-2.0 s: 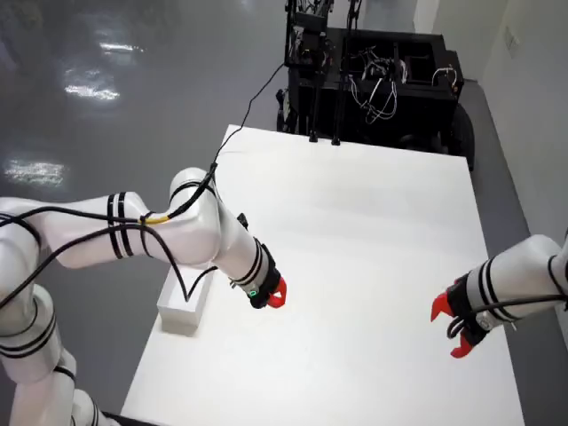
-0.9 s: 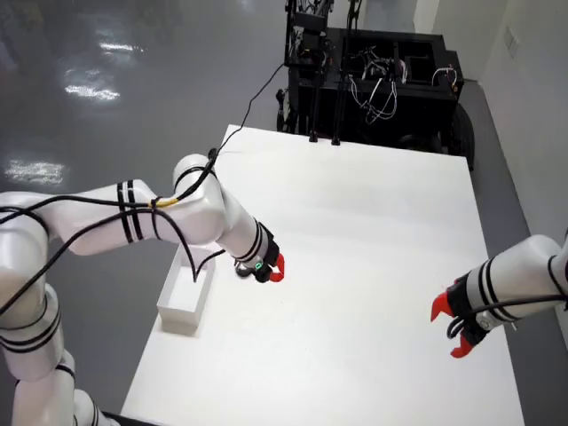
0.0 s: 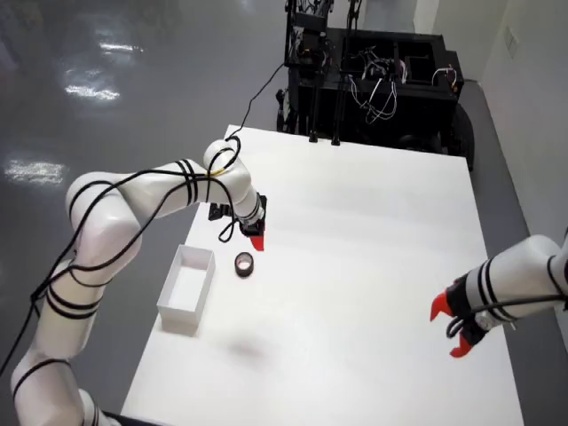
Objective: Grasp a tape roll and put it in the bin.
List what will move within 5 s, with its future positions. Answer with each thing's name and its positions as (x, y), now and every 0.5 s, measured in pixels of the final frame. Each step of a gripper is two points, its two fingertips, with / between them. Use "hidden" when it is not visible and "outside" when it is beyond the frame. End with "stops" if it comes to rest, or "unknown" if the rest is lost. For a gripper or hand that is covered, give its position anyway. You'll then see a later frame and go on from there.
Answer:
black tape roll: (244, 264) (244, 264) (244, 264) (244, 264) (244, 264) (244, 263) (246, 258) (254, 250) (234, 225) (198, 230) (186, 254)
gripper: (264, 220)/(261, 249) (251, 233)/(250, 260) (244, 239)/(245, 265) (245, 251)/(245, 276) (244, 257)/(245, 282) (248, 258)/(248, 278) (248, 270)/(248, 271) (257, 259)/(257, 260) (236, 235)/(236, 235) (199, 240)/(199, 240) (190, 262)/(190, 263)

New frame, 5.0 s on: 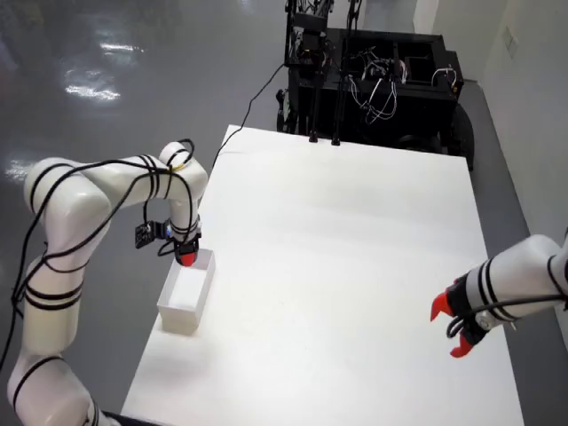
black tape roll: (186, 254) (185, 272) (184, 273) (187, 300) (187, 300) (187, 301) (187, 301) (187, 301) hidden (187, 301) (187, 301)
gripper: (190, 262)/(190, 263) (190, 281)/(190, 281) (189, 278)/(191, 285) (192, 275)/(192, 278) (195, 257)/(195, 258) (226, 247)/(226, 247) (271, 283)/(271, 283) (291, 336)/(291, 336) (302, 375)/(301, 375) (303, 369)/(303, 369) (303, 359)/(302, 359)

